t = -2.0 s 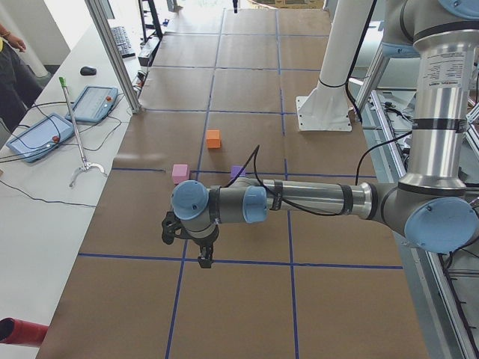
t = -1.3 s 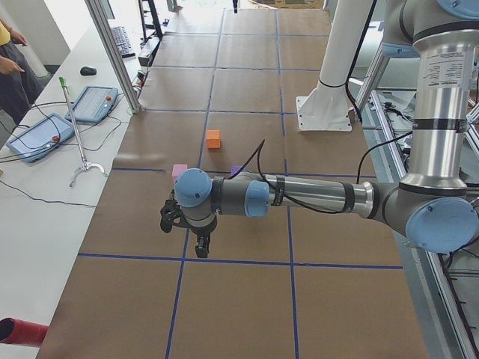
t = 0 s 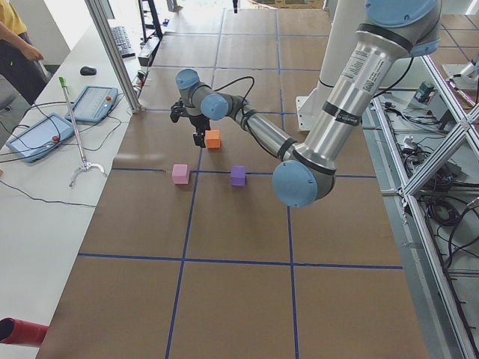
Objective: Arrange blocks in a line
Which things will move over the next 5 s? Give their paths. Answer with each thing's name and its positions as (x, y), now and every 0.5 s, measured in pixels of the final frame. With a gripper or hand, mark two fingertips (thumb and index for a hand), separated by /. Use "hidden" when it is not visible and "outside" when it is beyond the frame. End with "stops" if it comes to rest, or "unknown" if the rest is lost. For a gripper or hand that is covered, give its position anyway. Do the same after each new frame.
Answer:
orange cube: (213, 139) (213, 139) (213, 139) (213, 139) (213, 139) (209, 135) (206, 131) (202, 126) (204, 141) (206, 156) (208, 169)
left gripper: (199, 147)/(201, 142) (204, 144)/(205, 138) (208, 141)/(209, 134) (211, 141)/(211, 133) (211, 143)/(212, 137) (208, 140)/(209, 133) (205, 137)/(206, 129) (203, 134)/(204, 126) (204, 149)/(205, 140) (206, 163)/(207, 155) (207, 176)/(208, 167)
human hand on the left: (40, 54)/(43, 59) (47, 57)/(50, 63) (55, 61)/(58, 66) (60, 59)/(63, 64) (61, 51)/(63, 57) (41, 43)/(42, 49) (22, 35)/(22, 40) (2, 27)/(1, 32) outside outside outside
human hand on the right: outside outside outside outside outside outside outside (35, 33)/(40, 37) (39, 33)/(44, 38) (43, 33)/(48, 38) (48, 33)/(52, 38)

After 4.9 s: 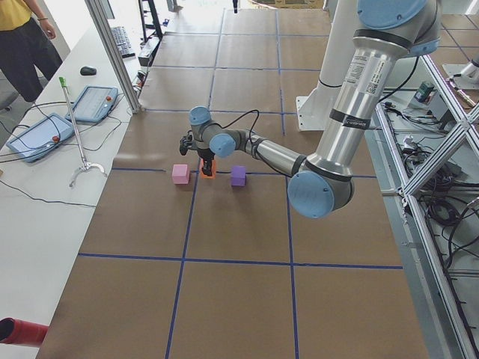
left gripper: (207, 175)/(208, 167) (208, 178)/(209, 170) (209, 181)/(210, 173) (209, 183)/(210, 174) (209, 184)/(210, 175) (207, 183)/(208, 174) (204, 183)/(206, 175) (198, 199)/(199, 191) (192, 215)/(193, 208) (186, 231)/(186, 224) (188, 246)/(189, 240)
human hand on the left: outside outside outside outside (6, 10)/(5, 19) outside outside outside outside (42, 56)/(45, 63) (40, 58)/(43, 65)
human hand on the right: (46, 34)/(51, 39) (55, 30)/(59, 35) (59, 30)/(63, 34) (53, 37)/(57, 42) (47, 44)/(51, 49) (39, 47)/(44, 52) (33, 48)/(38, 53) (41, 47)/(47, 53) (50, 47)/(56, 52) (59, 46)/(64, 52) (61, 46)/(66, 52)

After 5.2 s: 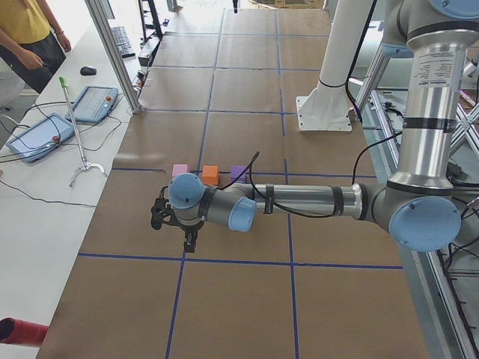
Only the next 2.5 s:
left gripper: (189, 252)/(190, 246) (185, 253)/(187, 247) (181, 251)/(183, 244) stops

